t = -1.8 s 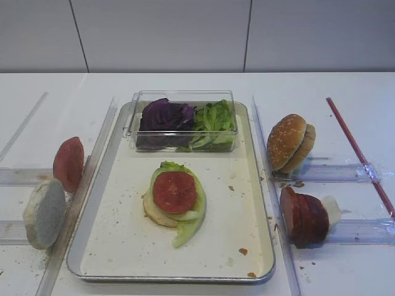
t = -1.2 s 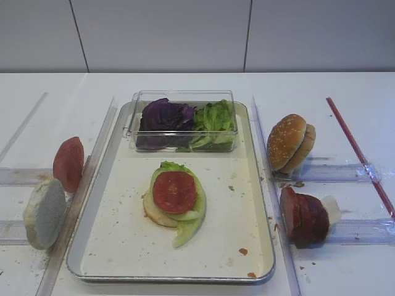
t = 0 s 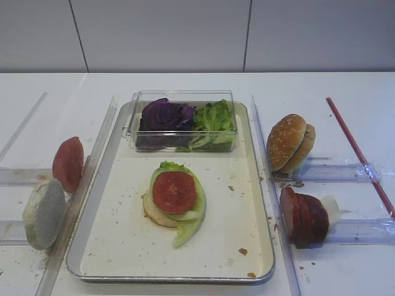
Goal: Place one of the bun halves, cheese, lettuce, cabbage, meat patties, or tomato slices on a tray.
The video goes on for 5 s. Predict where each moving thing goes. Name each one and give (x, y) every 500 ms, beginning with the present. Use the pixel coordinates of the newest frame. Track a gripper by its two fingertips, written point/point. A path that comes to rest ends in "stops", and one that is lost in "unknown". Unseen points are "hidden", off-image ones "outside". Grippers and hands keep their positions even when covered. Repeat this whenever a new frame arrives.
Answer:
round pink meat slice: (290, 213) (290, 213) (290, 213) (290, 213) (290, 213) (290, 213) (290, 213) (288, 210) (286, 208) (282, 200) (277, 189)
robot's right gripper: outside outside (328, 129)/(359, 121) (288, 161)/(314, 158) (278, 180)/(299, 178) (280, 189)/(301, 188) (279, 195)/(299, 193) (280, 201)/(296, 199) (280, 197)/(284, 197) (281, 184)/(285, 184) (284, 168)/(288, 168)

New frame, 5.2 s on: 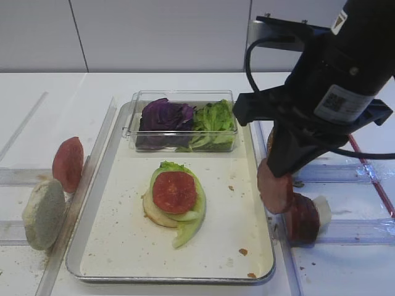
round pink meat slice: (275, 185) (257, 168) (191, 163) (178, 171) (166, 179) (162, 186) (164, 191) (169, 190) (174, 189) stops
robot's right gripper: (276, 170)/(280, 170) (260, 153)/(264, 153) (197, 149)/(199, 150) (178, 155)/(180, 156) (166, 164)/(168, 166) (169, 176)/(170, 178) (176, 175)/(178, 176) (182, 176)/(184, 177) (171, 165)/(190, 181) (179, 152)/(202, 166) (181, 116)/(205, 130)

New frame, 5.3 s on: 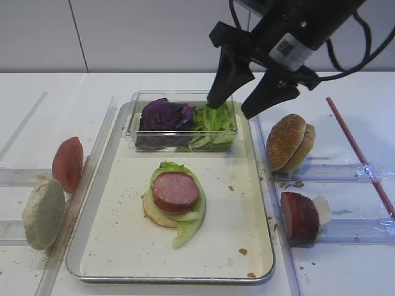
robot's right gripper: (214, 105)/(239, 113) (296, 80)/(325, 76) (348, 110)/(378, 107) outside outside outside outside stops

